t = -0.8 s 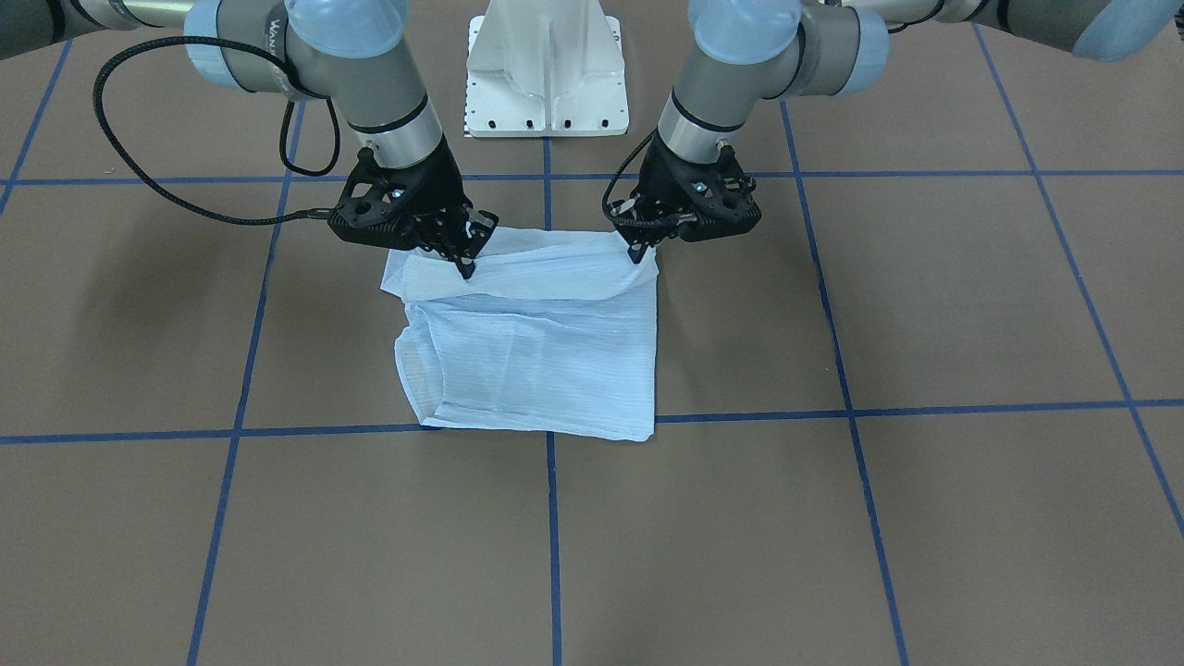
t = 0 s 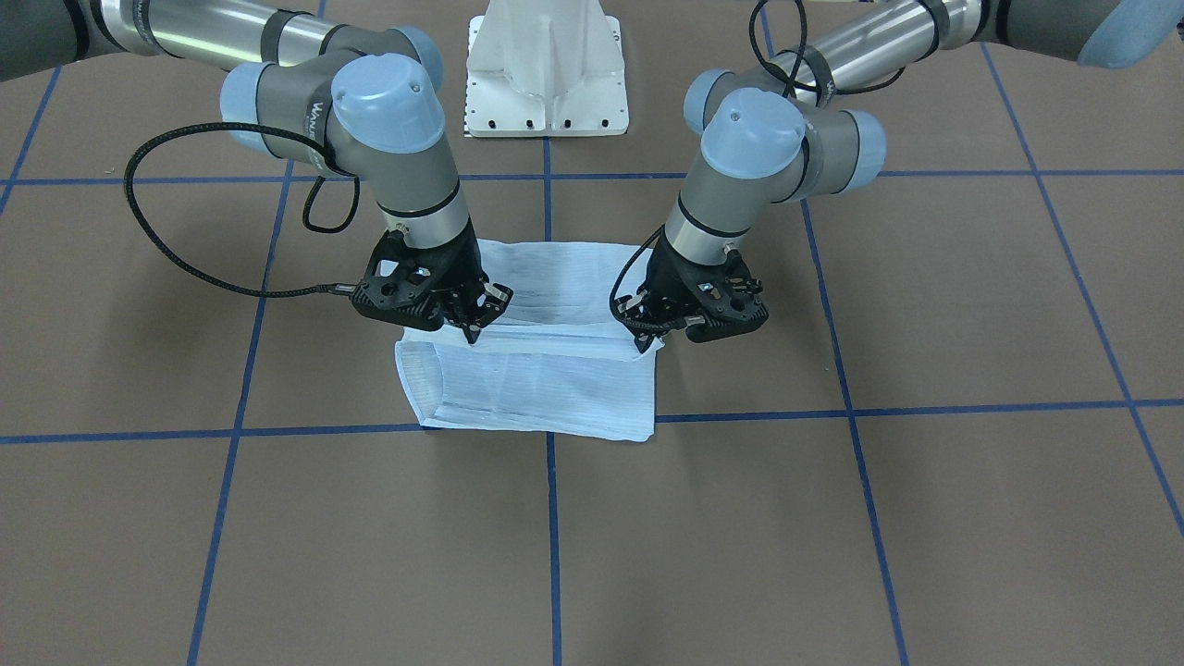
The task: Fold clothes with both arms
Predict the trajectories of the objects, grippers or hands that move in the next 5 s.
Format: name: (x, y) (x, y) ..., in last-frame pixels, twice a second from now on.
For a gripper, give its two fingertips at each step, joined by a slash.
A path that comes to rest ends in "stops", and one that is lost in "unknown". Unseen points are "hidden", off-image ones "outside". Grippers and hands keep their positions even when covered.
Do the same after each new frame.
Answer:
robot's left gripper: (642, 346)/(641, 346) (639, 359)/(638, 359) (646, 357)/(627, 361) (691, 359)/(631, 373) (790, 364)/(726, 370) (1029, 357)/(955, 352) outside outside outside outside outside
robot's right gripper: (472, 336)/(471, 336) (476, 357)/(474, 356) (497, 368)/(456, 357) (497, 376)/(432, 359) (371, 413)/(298, 403) (143, 419)/(57, 425) outside outside outside outside outside

